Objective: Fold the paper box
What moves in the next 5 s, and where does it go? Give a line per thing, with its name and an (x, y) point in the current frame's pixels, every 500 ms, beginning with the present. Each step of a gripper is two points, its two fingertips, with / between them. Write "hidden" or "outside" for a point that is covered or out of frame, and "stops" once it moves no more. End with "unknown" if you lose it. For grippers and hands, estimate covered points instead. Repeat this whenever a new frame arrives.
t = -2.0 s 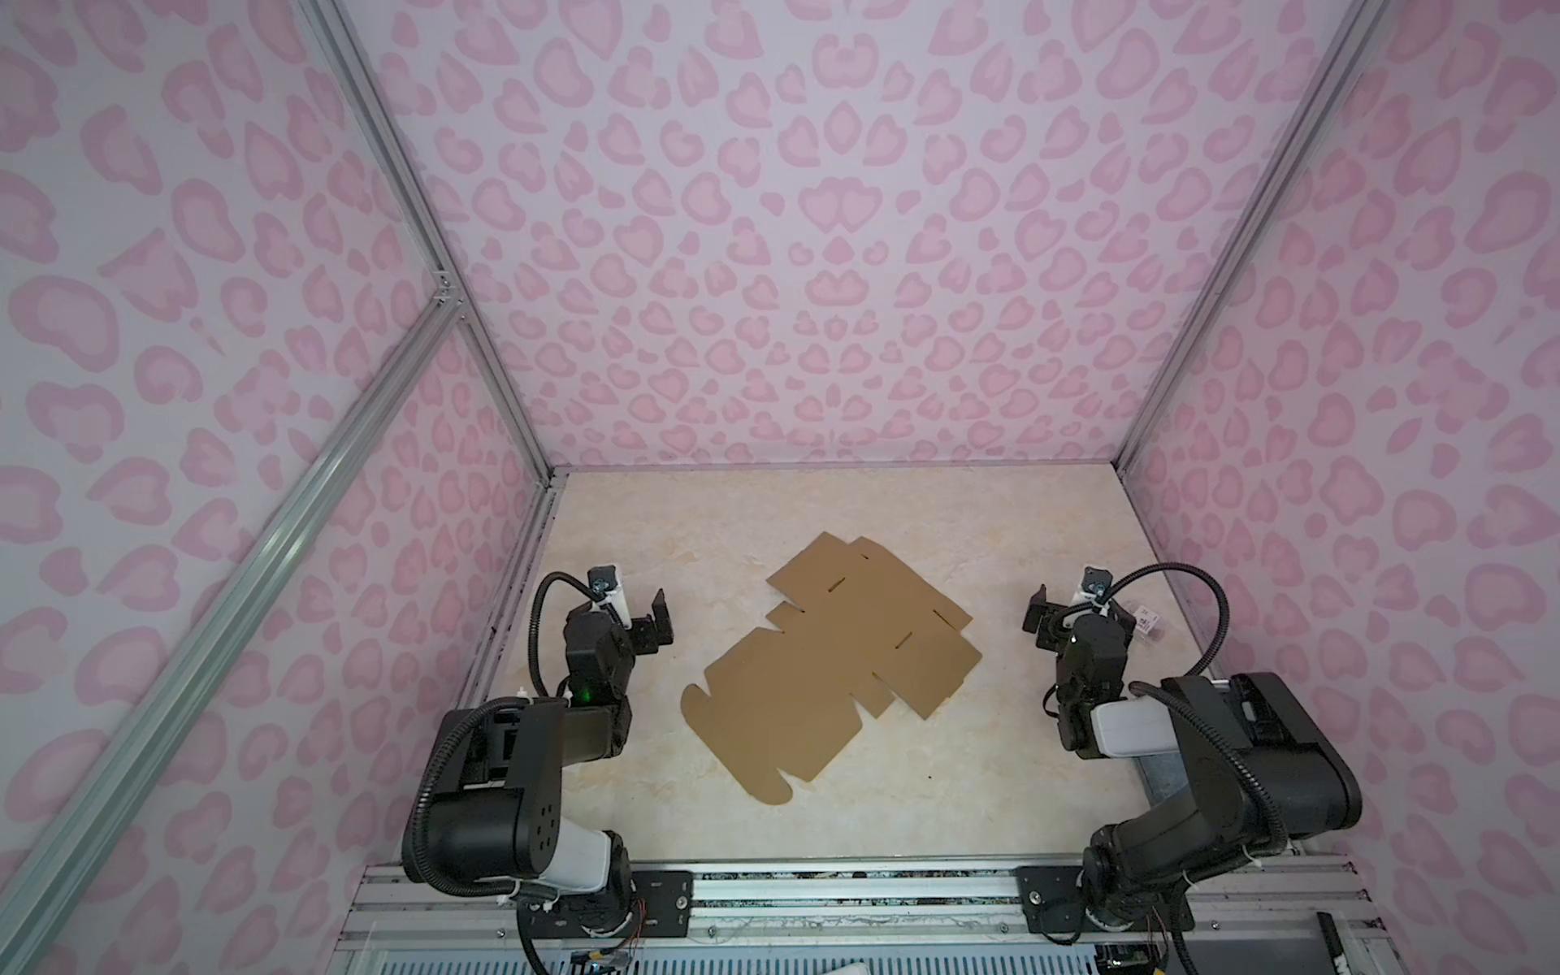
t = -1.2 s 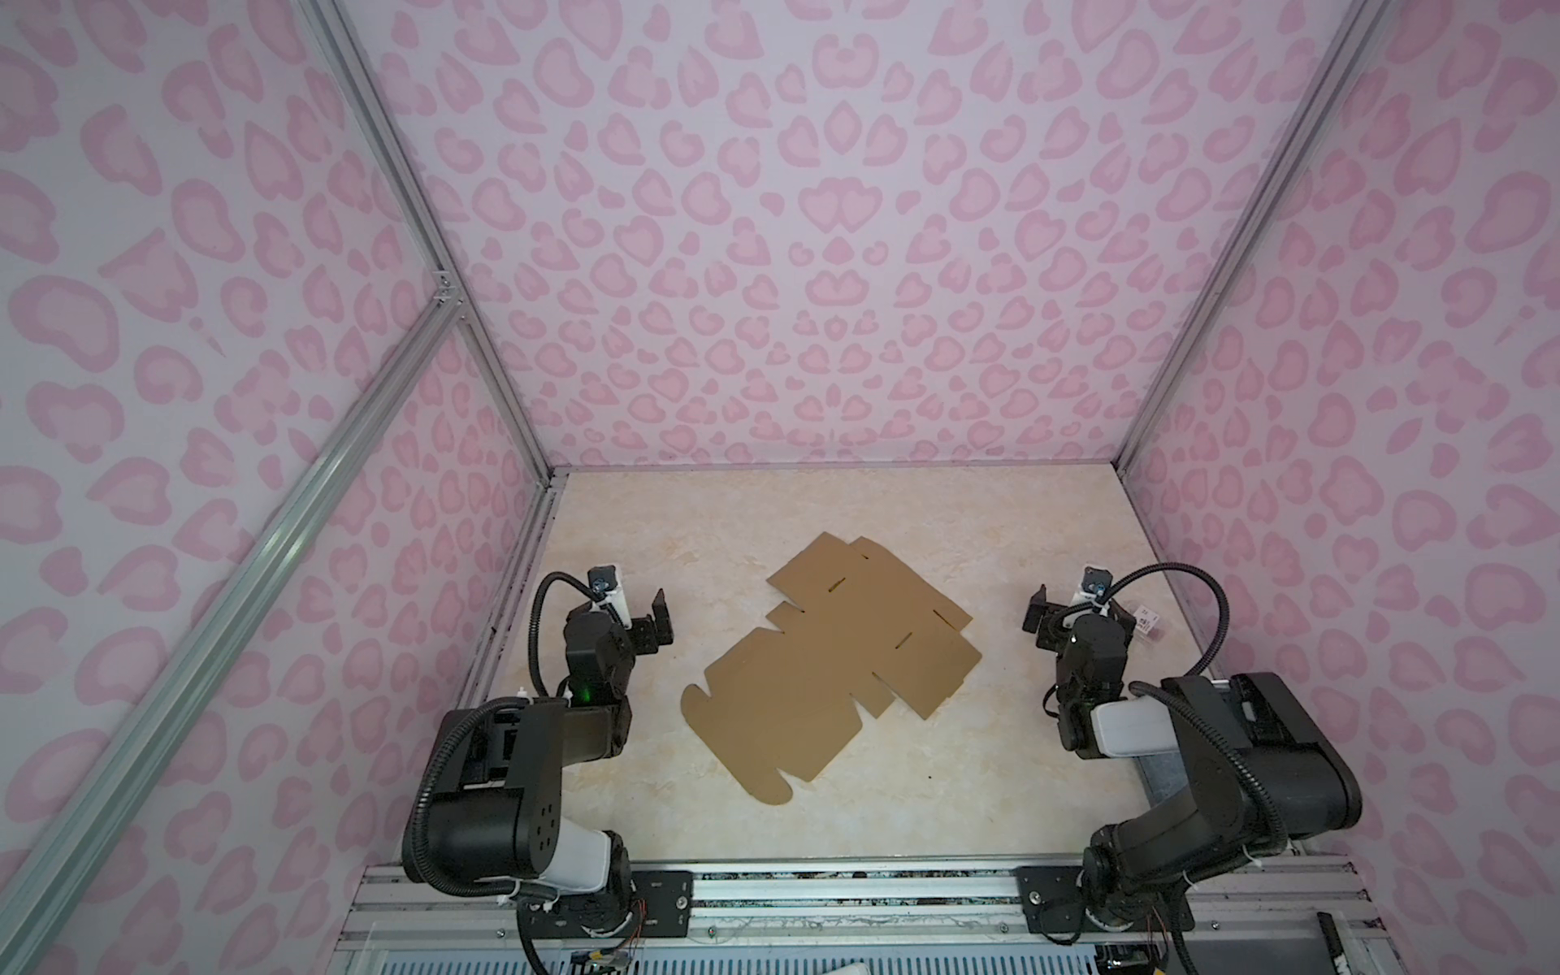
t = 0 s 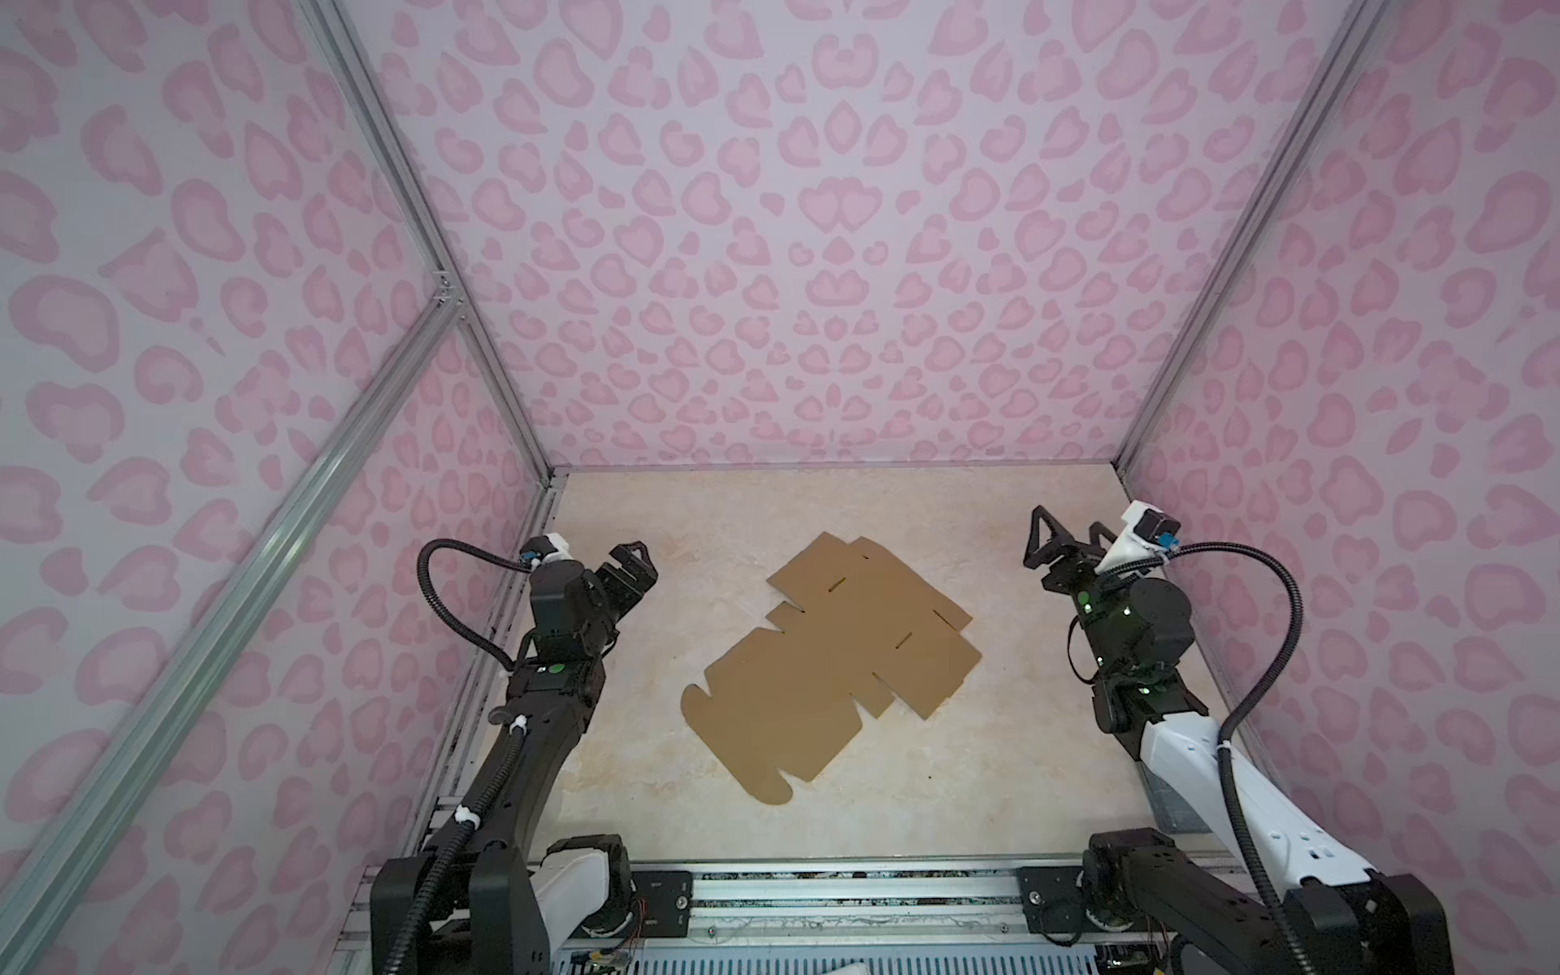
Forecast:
brown cardboard box blank: (831, 663) (831, 663) (831, 663) (831, 663) (831, 663) (831, 663) (831, 663) (828, 661) (803, 668) (790, 678) (790, 678)
robot's left gripper: (603, 583)/(642, 544) (647, 670)/(685, 628) (678, 715)/(722, 674) (754, 649)/(807, 626) (791, 659)/(847, 648) (790, 669)/(846, 661) (787, 671)/(845, 666) (784, 667)/(841, 667) (753, 668)/(811, 676) (745, 651)/(805, 661) (770, 643)/(829, 653)
robot's right gripper: (1039, 508)/(1092, 524) (936, 534)/(985, 540) (912, 548)/(958, 547) (899, 564)/(939, 560) (895, 573)/(931, 568) (888, 565)/(922, 560) (884, 569)/(915, 567) (884, 572)/(912, 572) (886, 578)/(908, 583) (893, 595)/(915, 602) (901, 585)/(937, 591)

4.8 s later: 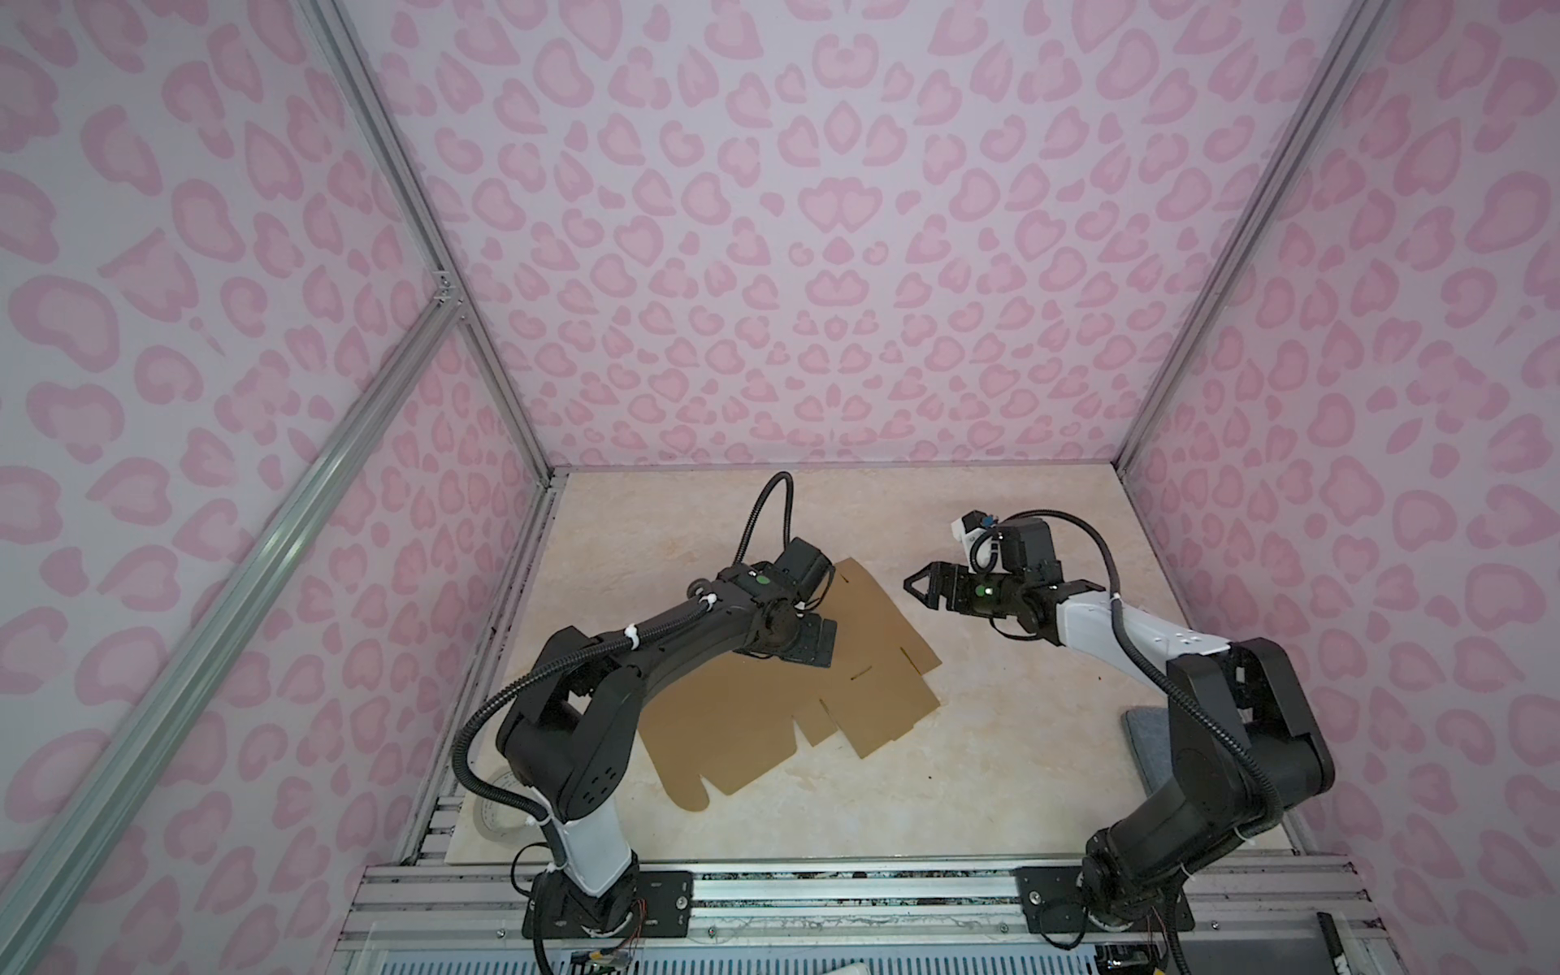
robot's left gripper: (763, 641)/(823, 650) (771, 655)/(829, 665) (768, 665)/(824, 677) (768, 665)/(824, 678) (765, 663)/(821, 678) (755, 656)/(812, 673) (753, 657)/(810, 674) (750, 653)/(808, 669) (727, 666)/(786, 681) stops
robot's right gripper: (905, 584)/(940, 591) (893, 591)/(929, 596) (872, 597)/(904, 600) (867, 605)/(892, 608) (874, 599)/(890, 605) (884, 633)/(902, 638) (883, 647)/(891, 651) (887, 650)/(906, 652) (882, 653)/(902, 654) (877, 655)/(892, 658) (885, 654)/(888, 655)

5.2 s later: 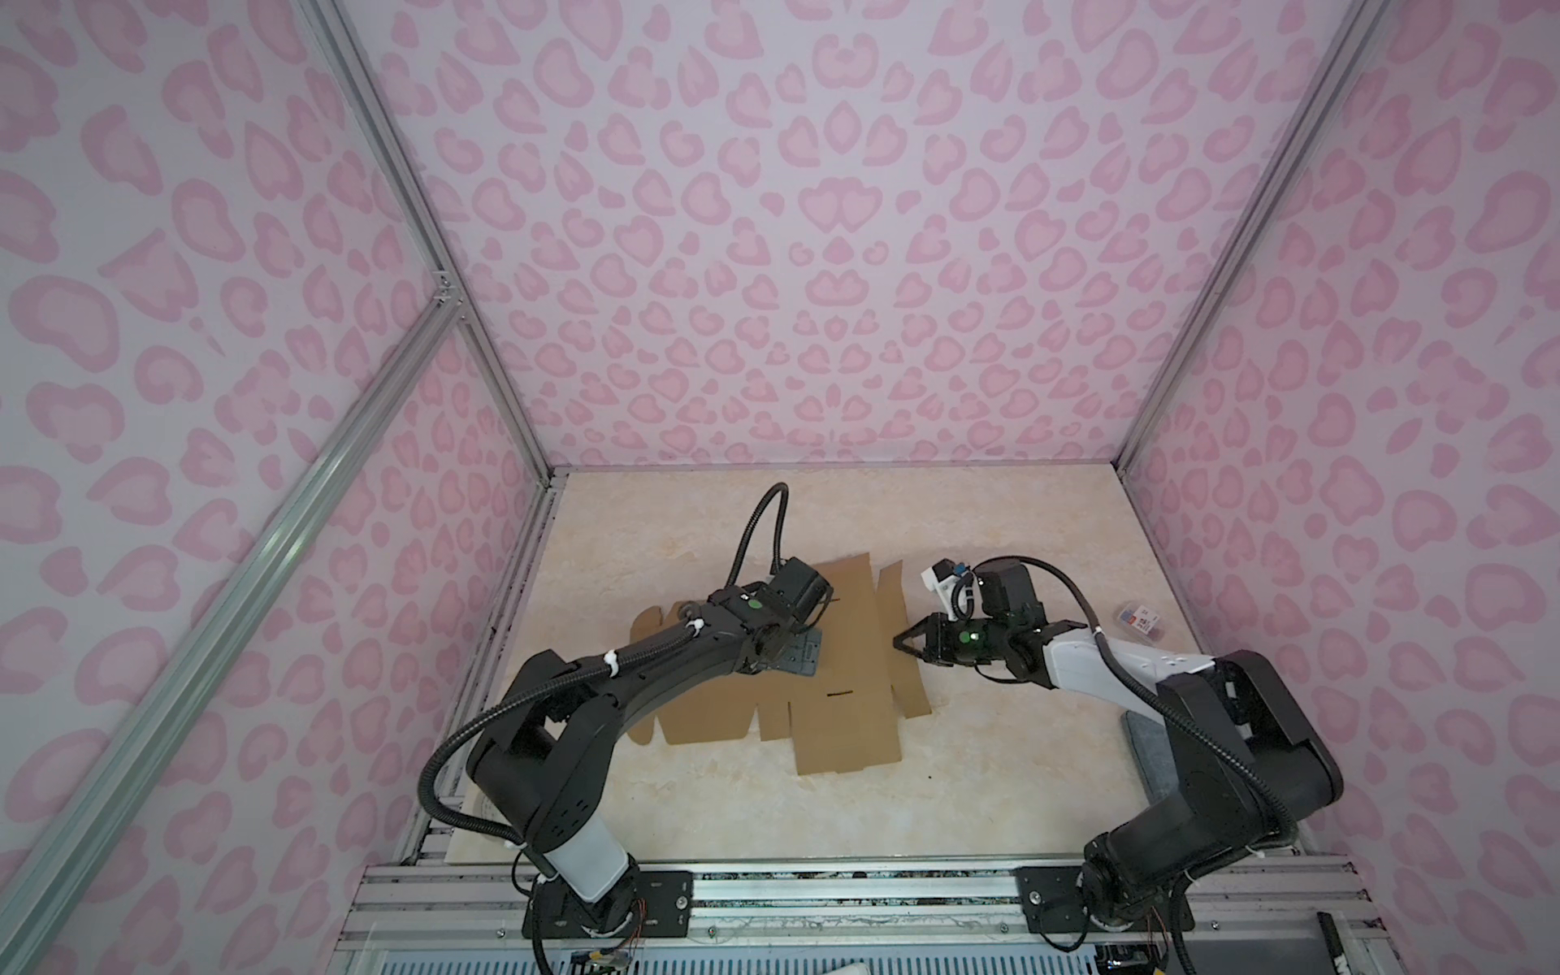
brown cardboard box blank: (787, 663) (869, 538) (906, 567) (937, 620) (953, 648) (953, 648) (953, 648) (952, 648) (933, 625) (888, 572) (894, 607)
robot's left gripper: (740, 640)/(801, 651) (680, 513)/(758, 512) (640, 573)/(712, 560) (684, 612)/(751, 605) (760, 706)/(815, 687) (823, 693)/(865, 677) (827, 698)/(859, 688) (842, 688)/(855, 684) (837, 655)/(838, 654) (812, 554)/(814, 555) (818, 536)/(820, 538)
robot's right gripper: (895, 642)/(896, 642) (935, 552)/(936, 552) (891, 697)/(892, 697) (898, 728)/(943, 692) (953, 682)/(1013, 683) (942, 685)/(994, 681) (944, 681)/(995, 676) (942, 683)/(991, 677) (948, 674)/(997, 669) (932, 636)/(982, 620) (979, 595)/(1040, 571)

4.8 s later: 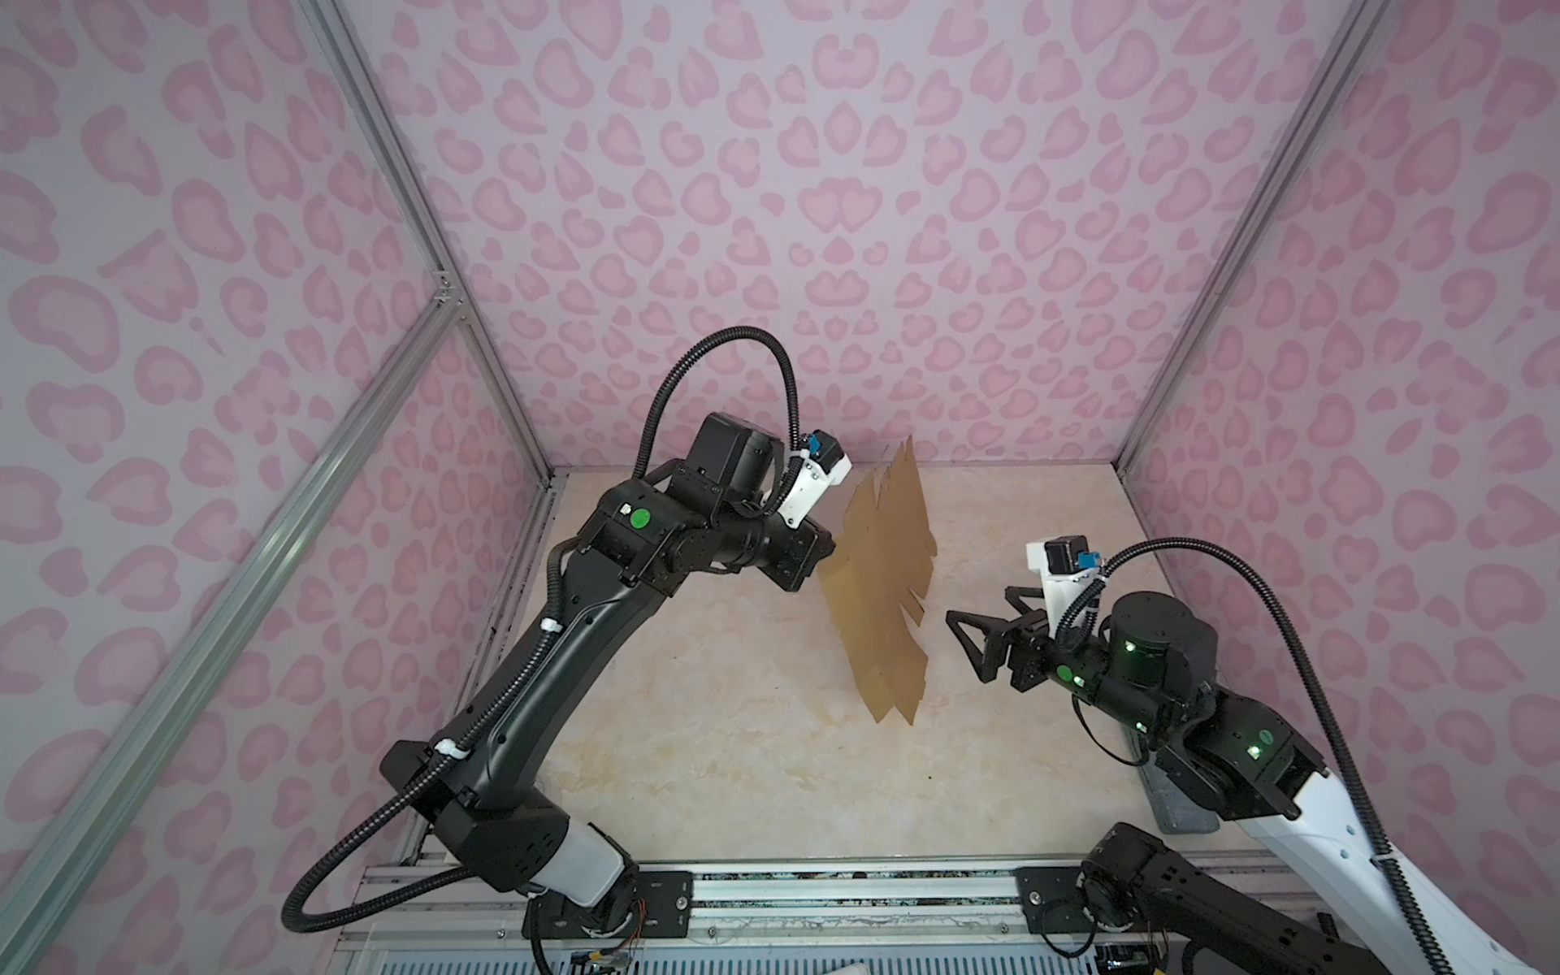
brown cardboard box blank: (880, 580) (910, 637) (941, 695) (957, 658) stops
robot's left gripper: (829, 545)/(831, 547) (833, 581)/(835, 584) (855, 578)/(855, 581) (806, 510)/(851, 539) (823, 683)/(872, 665) (860, 738)/(906, 708) (886, 759)/(921, 727) (899, 762)/(923, 738) (899, 754)/(911, 741) (885, 742)/(894, 732) (888, 744)/(899, 732)
robot's right gripper: (949, 615)/(1003, 593) (1005, 578)/(1074, 556) (984, 609)/(1050, 587) (958, 644)/(1016, 625) (962, 640)/(1021, 623) stops

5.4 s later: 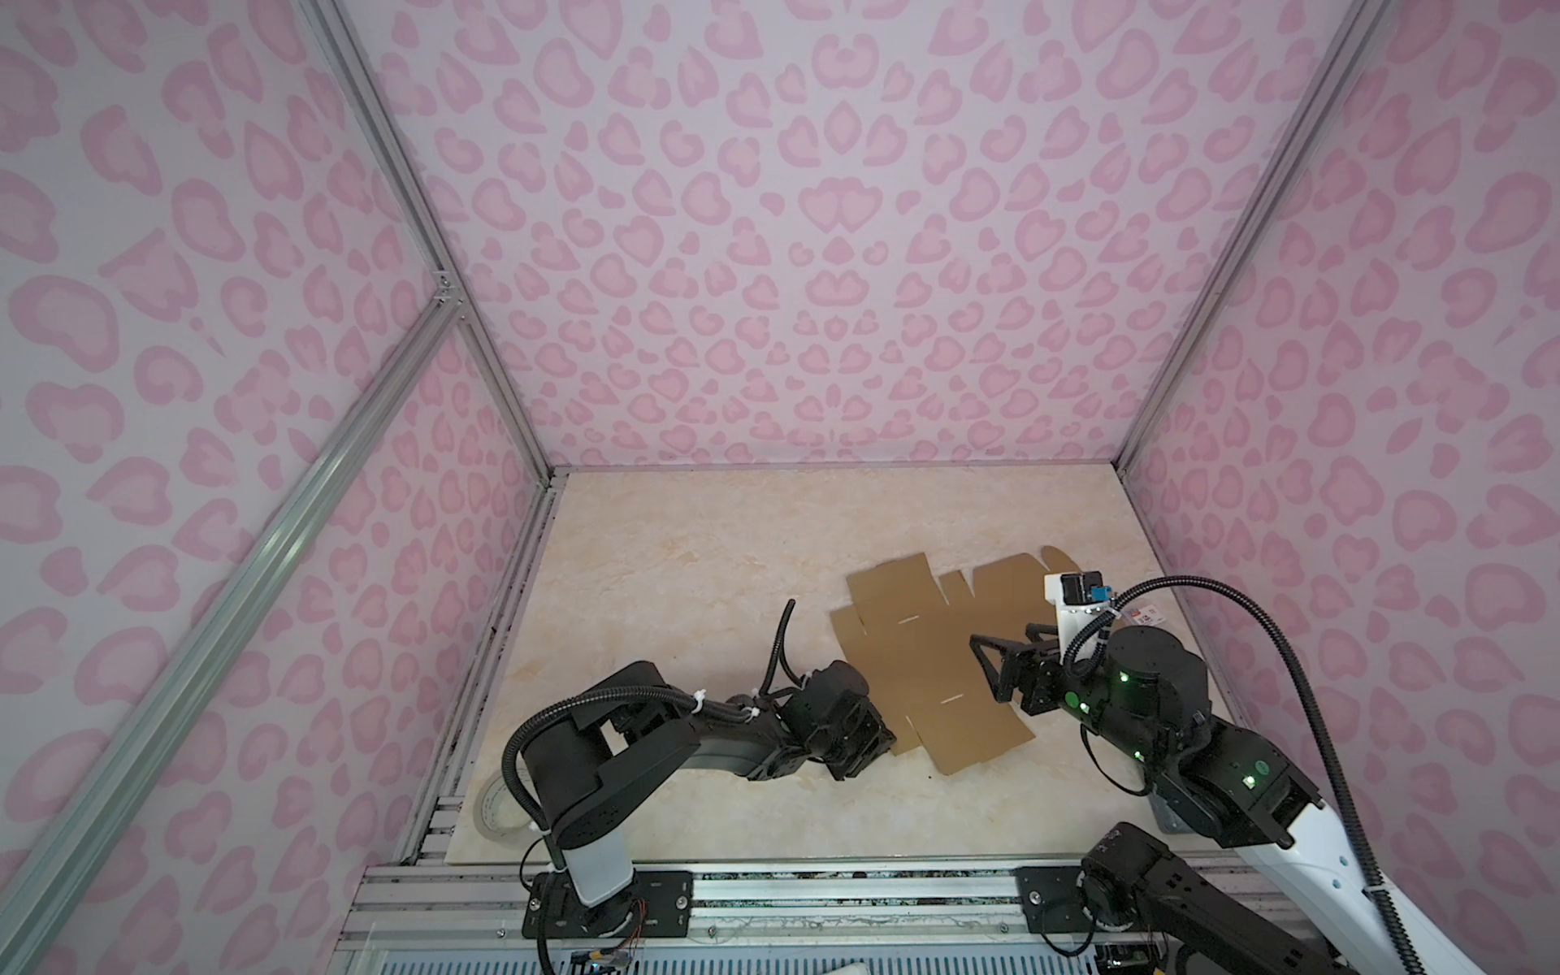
brown cardboard box blank: (960, 653) (948, 636) (927, 606) (882, 597) (857, 597) (908, 634) (923, 649) (923, 657) (913, 677) (900, 706) (892, 731)
robot's left gripper: (888, 743)/(894, 737) (882, 730)/(883, 729) (846, 691)/(847, 689) (809, 627)/(811, 628) (775, 629)/(777, 631) (790, 655)/(791, 658) (795, 618)/(795, 621) (802, 620)/(803, 622) stops
robot's right gripper: (973, 638)/(1025, 629) (973, 638)/(1023, 629) (964, 641)/(1016, 632) (939, 602)/(994, 595) (899, 544)/(944, 556) (861, 549)/(898, 561) (852, 564)/(890, 581) (856, 560)/(890, 578) (854, 564)/(876, 577) (856, 583)/(872, 593) (861, 592)/(871, 600)

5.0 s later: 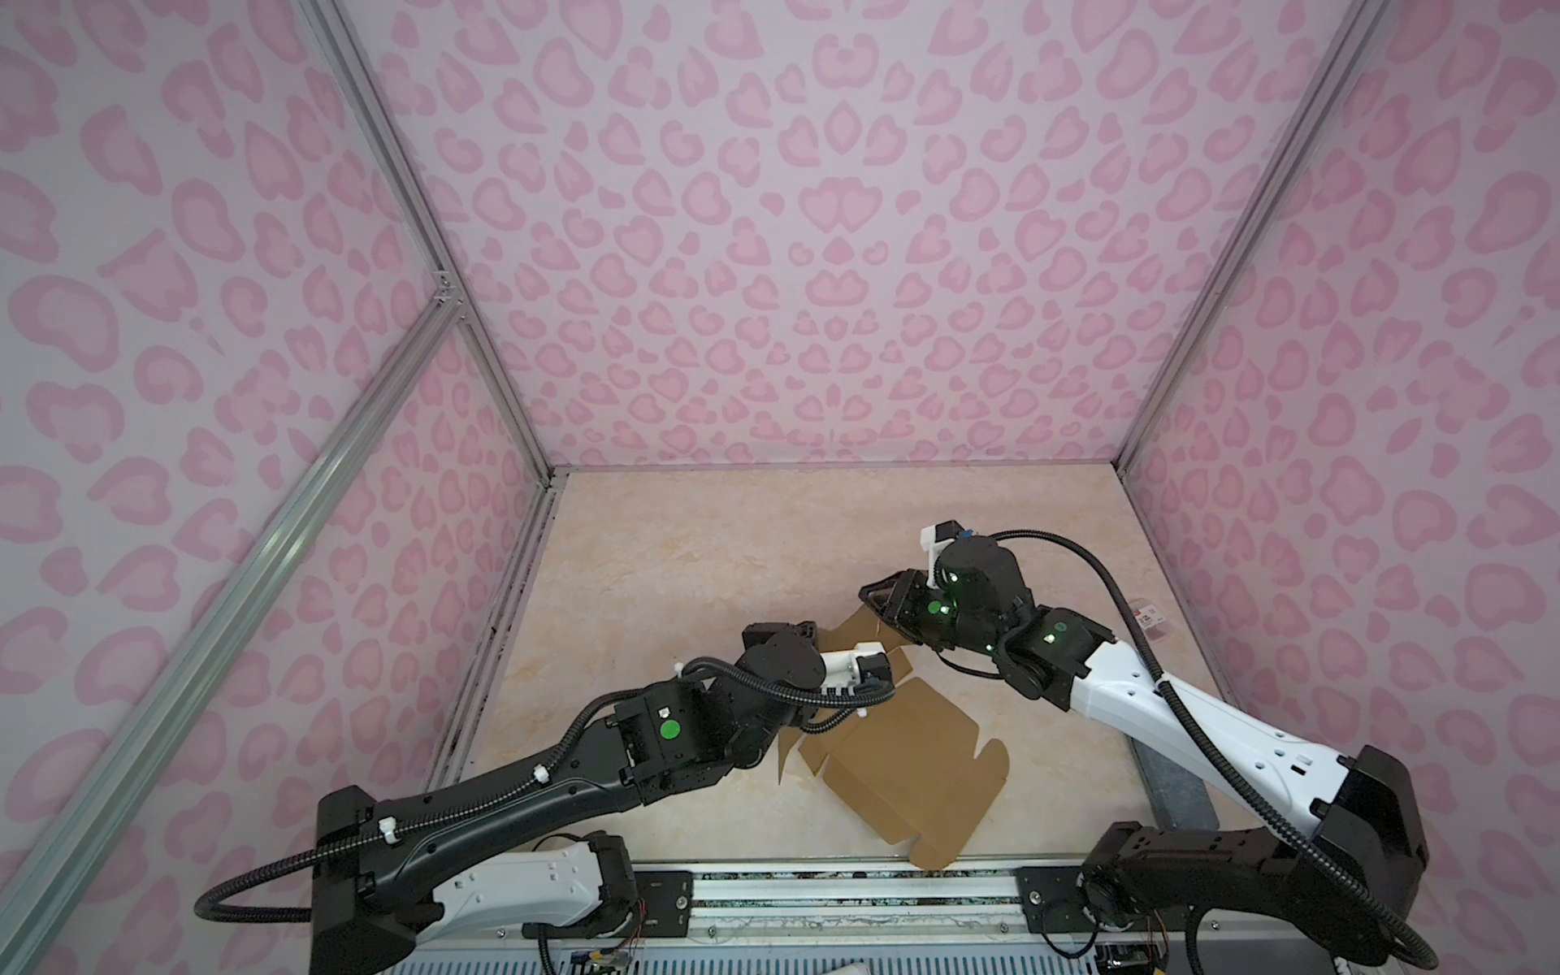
brown cardboard box blank: (892, 731) (887, 729) (929, 695) stops
robot's left gripper: (810, 621)/(812, 627) (808, 607)/(814, 635) (787, 575)/(813, 613) (768, 598)/(809, 630) (820, 609)/(860, 640) (822, 612)/(871, 625) (844, 656)/(887, 645) (847, 662)/(889, 645) (810, 608)/(859, 605) (754, 659)/(807, 680) (761, 658)/(814, 678)
robot's right gripper: (861, 592)/(871, 600) (866, 607)/(868, 609) (892, 613)/(892, 613) (910, 601)/(910, 602) (912, 615)/(912, 615) stops

